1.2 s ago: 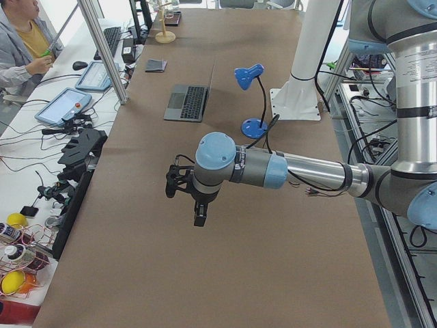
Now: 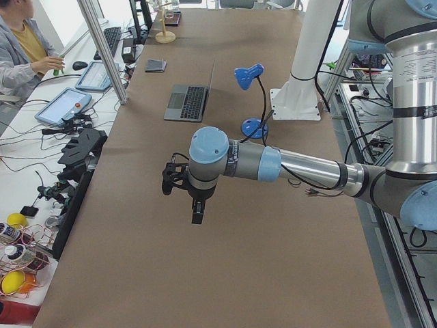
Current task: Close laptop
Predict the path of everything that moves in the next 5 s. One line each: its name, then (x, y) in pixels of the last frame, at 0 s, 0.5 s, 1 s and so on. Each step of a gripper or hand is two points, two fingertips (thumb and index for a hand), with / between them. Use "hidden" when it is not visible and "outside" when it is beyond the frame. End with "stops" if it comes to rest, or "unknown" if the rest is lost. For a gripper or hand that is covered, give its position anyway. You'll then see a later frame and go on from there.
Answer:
left gripper: (197, 223)/(197, 220) (198, 225)/(199, 221) (200, 224)/(201, 221) (203, 219)/(203, 215) (208, 174)/(209, 171) (212, 141)/(213, 138) (216, 109)/(217, 107) (216, 98)/(218, 96) (215, 98)/(216, 96) (214, 98)/(215, 96) (210, 97)/(211, 95)
right gripper: outside outside outside outside outside outside (231, 44)/(232, 42) (230, 45)/(230, 43) (226, 48)/(227, 46) (223, 51)/(224, 49) (221, 52)/(222, 50)
hand on the left: (60, 58)/(64, 62) (54, 62)/(57, 66) (52, 64)/(55, 68) (53, 65)/(56, 68) (53, 65)/(56, 68) (53, 65)/(56, 68) (53, 65)/(56, 68) (54, 64)/(57, 67) (55, 62)/(58, 66) stops

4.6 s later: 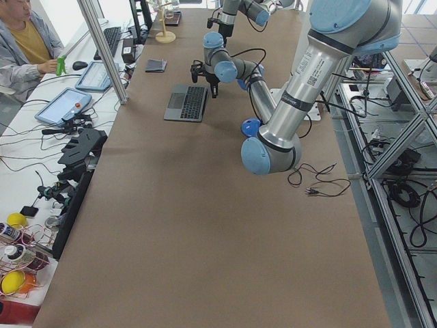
left gripper: (214, 98)/(214, 96) (209, 96)/(210, 94) (203, 95)/(204, 93) (194, 97)/(194, 95) (184, 99)/(185, 97) (177, 104)/(178, 101) (173, 112)/(174, 110) (172, 110)/(173, 108) (179, 127)/(179, 125) (194, 171)/(191, 169) (202, 195)/(198, 193)
right gripper: (223, 51)/(223, 49) (220, 53)/(221, 51) (216, 55)/(216, 53) (205, 60)/(206, 58) (195, 64)/(196, 62) (187, 70)/(188, 68) (183, 77)/(183, 75) (178, 70)/(179, 68) (175, 61)/(176, 59) outside outside

